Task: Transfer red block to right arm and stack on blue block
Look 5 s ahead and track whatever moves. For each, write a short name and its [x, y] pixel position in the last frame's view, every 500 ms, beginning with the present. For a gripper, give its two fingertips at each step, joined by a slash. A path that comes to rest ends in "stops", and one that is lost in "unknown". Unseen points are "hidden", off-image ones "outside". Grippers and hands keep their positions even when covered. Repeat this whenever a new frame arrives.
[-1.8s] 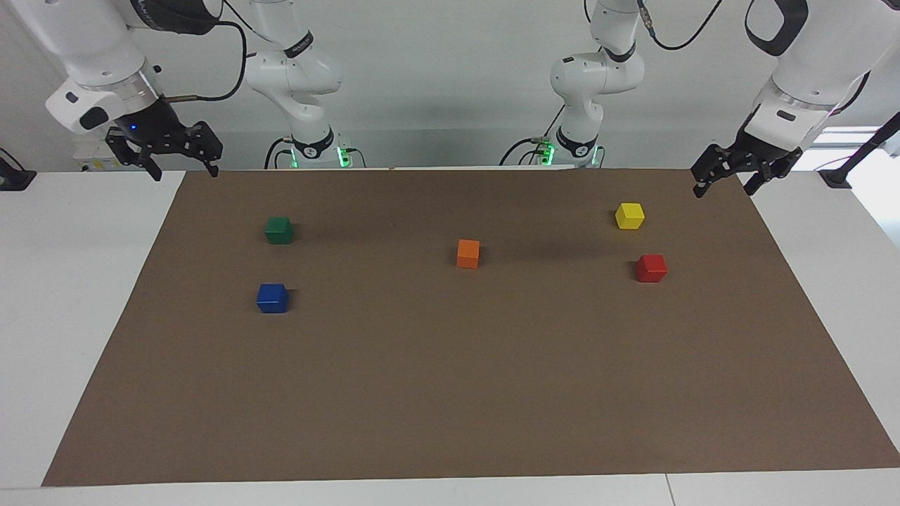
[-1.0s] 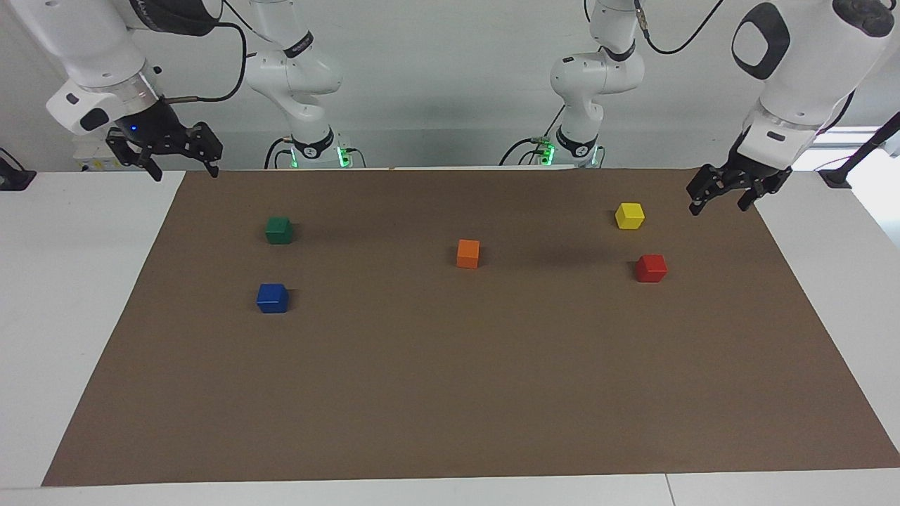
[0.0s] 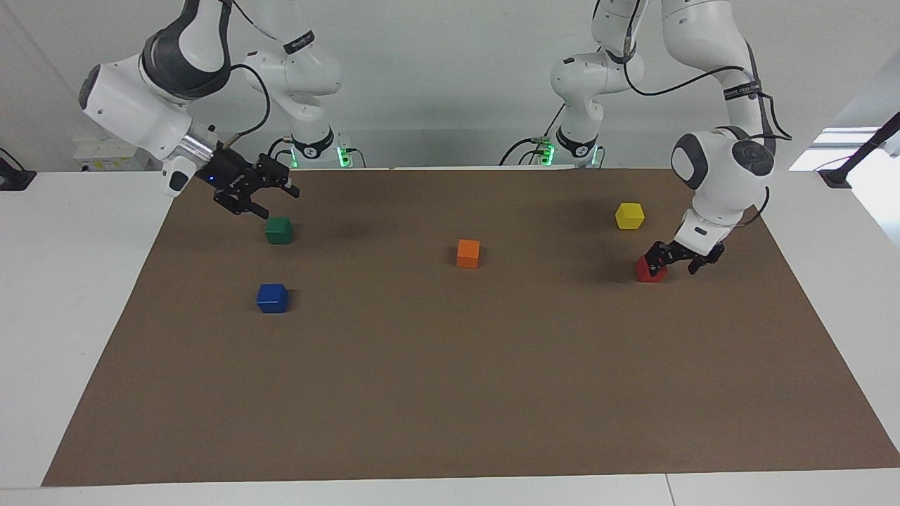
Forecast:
red block: [651, 268] [651, 268] [655, 268] [642, 244] [578, 191] [530, 176] [486, 164] [470, 159] stops
robot's left gripper: [654, 275]/[691, 272] [644, 273]/[680, 272] [646, 276]/[667, 276] [630, 250]/[649, 243] [571, 191]/[582, 179] [516, 178]/[516, 158] [492, 183]/[486, 161] [471, 177]/[468, 156] stops
robot's right gripper: [268, 215]/[297, 195] [307, 210]/[315, 179] [348, 179]/[338, 145] [373, 166]/[350, 138] [407, 170]/[381, 145] [442, 176]/[418, 145] [462, 175]/[438, 143] [472, 177]/[446, 147] [482, 172]/[455, 142] [484, 167]/[463, 144] [484, 165]/[465, 144]

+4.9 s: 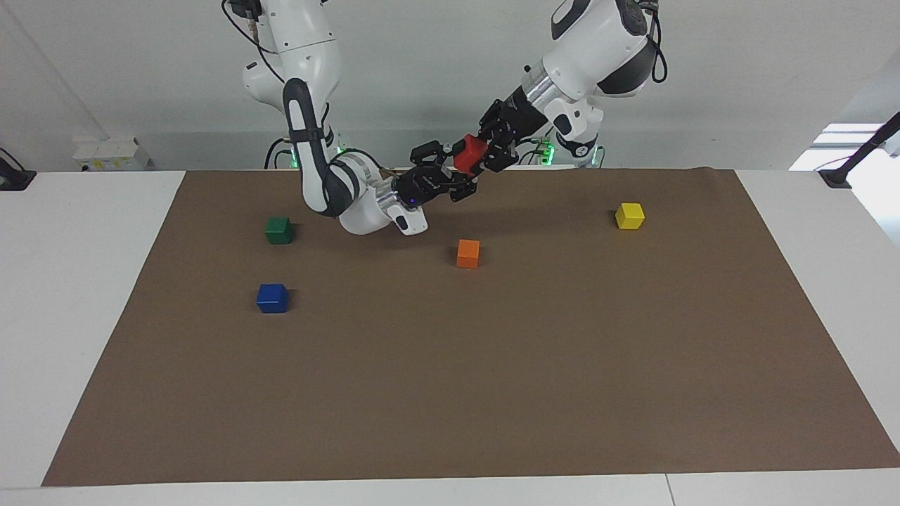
red block: [470, 155] [467, 156] [467, 162] [453, 169] [394, 176] [326, 199] [277, 230] [264, 259] [263, 277] stops
robot's left gripper: [472, 172]/[469, 152] [487, 180]/[482, 147] [553, 173]/[551, 141] [633, 191]/[648, 169] [668, 202]/[700, 186] [692, 200]/[736, 188] [682, 194]/[727, 184] [677, 189]/[721, 179] [680, 193]/[725, 184] [678, 195]/[723, 186] [673, 193]/[717, 185]
robot's right gripper: [484, 165]/[465, 144] [485, 161]/[469, 143] [486, 161]/[470, 143] [474, 172]/[471, 152] [401, 189]/[413, 173] [318, 210]/[341, 204] [262, 238]/[286, 237] [253, 271]/[277, 271] [254, 285]/[278, 286] [252, 291]/[276, 292] [254, 294]/[277, 295]

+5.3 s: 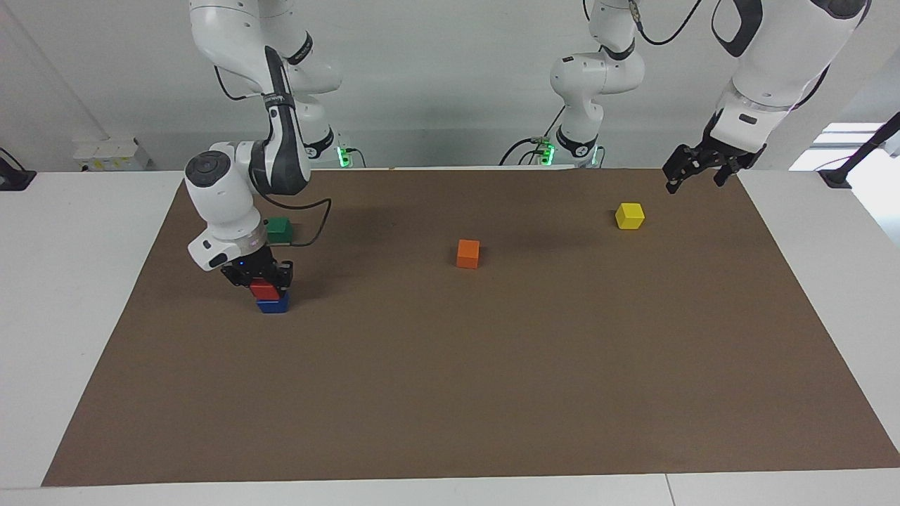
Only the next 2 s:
robot's right gripper: [257, 294]/[280, 294] [249, 293]/[281, 294] [243, 291]/[283, 292] [206, 250]/[255, 246] [185, 177]/[236, 173]

